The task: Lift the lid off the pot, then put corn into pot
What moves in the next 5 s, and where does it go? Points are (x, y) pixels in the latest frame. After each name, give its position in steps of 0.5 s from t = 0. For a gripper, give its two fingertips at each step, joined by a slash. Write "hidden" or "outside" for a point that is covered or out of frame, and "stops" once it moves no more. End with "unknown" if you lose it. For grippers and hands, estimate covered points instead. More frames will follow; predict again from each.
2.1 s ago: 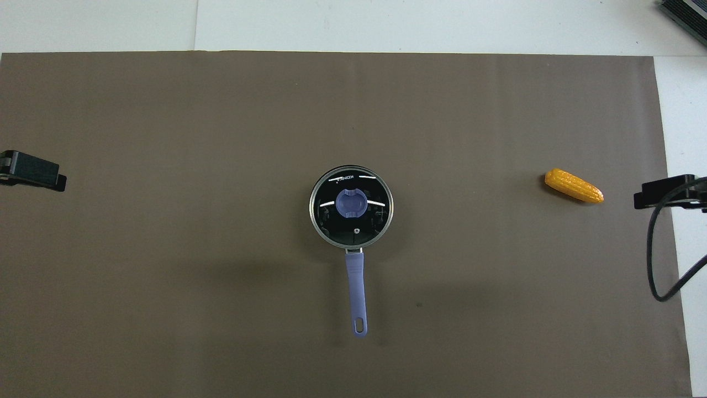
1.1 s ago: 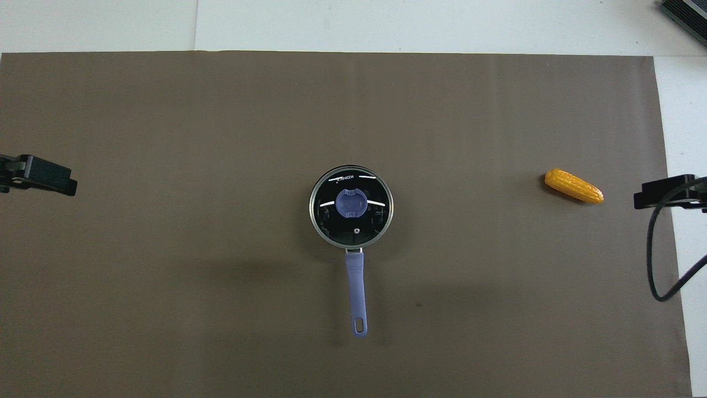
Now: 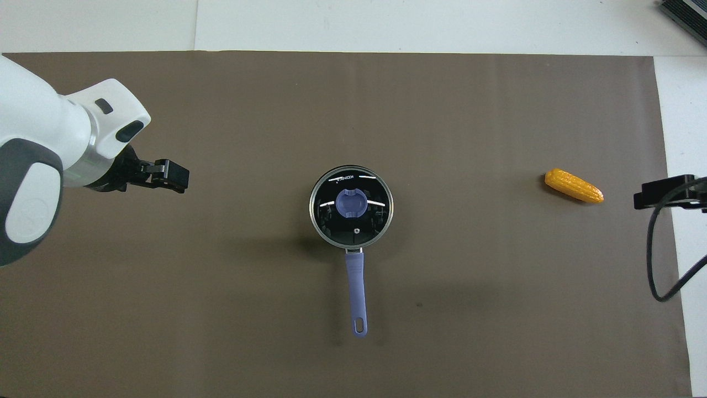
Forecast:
yellow corn cob: (573, 186) (573, 186) (573, 186) (573, 186) (573, 186) (573, 186) (574, 185) (577, 181) (594, 169) (620, 168) (645, 179)
robot's left gripper: (179, 185)/(125, 184) (232, 183)/(181, 185) (294, 186)/(247, 194) (346, 195)/(303, 208) (374, 185)/(334, 202) (374, 183)/(334, 200) (367, 190)/(327, 205) (363, 190)/(323, 205) (365, 190)/(326, 205) (363, 192)/(330, 205) (361, 193)/(333, 204)
robot's right gripper: (704, 205)/(640, 201) (690, 205)/(629, 210) (640, 207)/(595, 220) (622, 193)/(592, 217) (601, 181)/(581, 211) (589, 169)/(572, 202) (579, 166)/(563, 197) (573, 175)/(565, 188) (594, 158)/(582, 168) (623, 157)/(606, 165) (658, 170)/(638, 175)

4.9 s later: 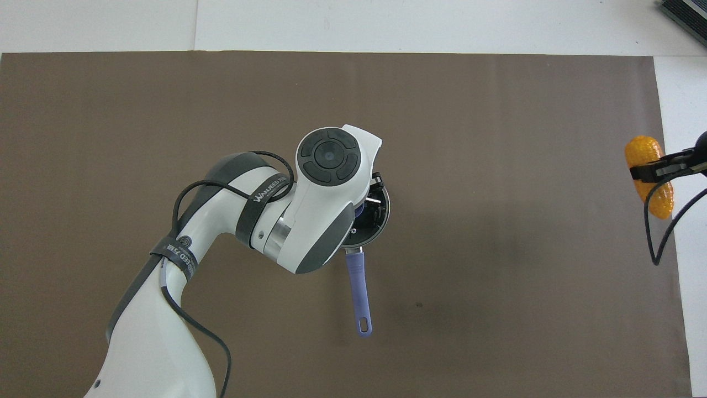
glass lid with blue knob: (348, 207) (340, 203) (285, 184) (206, 174) (152, 181) (130, 195) (126, 206) stops
yellow corn cob: (650, 177) (618, 187) (561, 191) (452, 192) (386, 198) (360, 203) (349, 207) stops
robot's left gripper: (360, 193)/(333, 204) (355, 190)/(327, 201) (296, 170)/(265, 177) (216, 159)/(184, 161) (146, 170)/(115, 169) (119, 185)/(90, 184) (133, 198)/(106, 197) (136, 201)/(109, 200) (137, 193)/(97, 191) (114, 168)/(70, 166) (103, 158)/(51, 158)
robot's right gripper: (656, 167)/(636, 173) (623, 178)/(602, 180) (570, 182)/(549, 183) (446, 189)/(427, 188) (387, 187)/(369, 186) (354, 201)/(336, 201) (358, 206)/(341, 206) (358, 206)/(341, 207) (359, 201)/(342, 202) (359, 202)/(340, 202) (369, 200)/(329, 202)

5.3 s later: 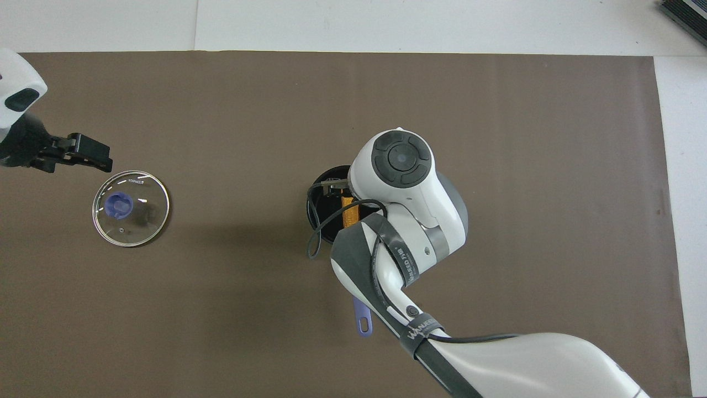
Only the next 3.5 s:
robot's left gripper: (105, 165)/(51, 166) (85, 171)/(26, 172) (73, 178)/(11, 179) (74, 184)/(13, 185) stops
robot's right gripper: (382, 191)/(340, 192) (464, 176)/(416, 171) (561, 179)/(508, 173) (594, 188)/(541, 182) (619, 180)/(563, 172) (684, 201)/(619, 192) outside/(665, 202) outside/(651, 204)

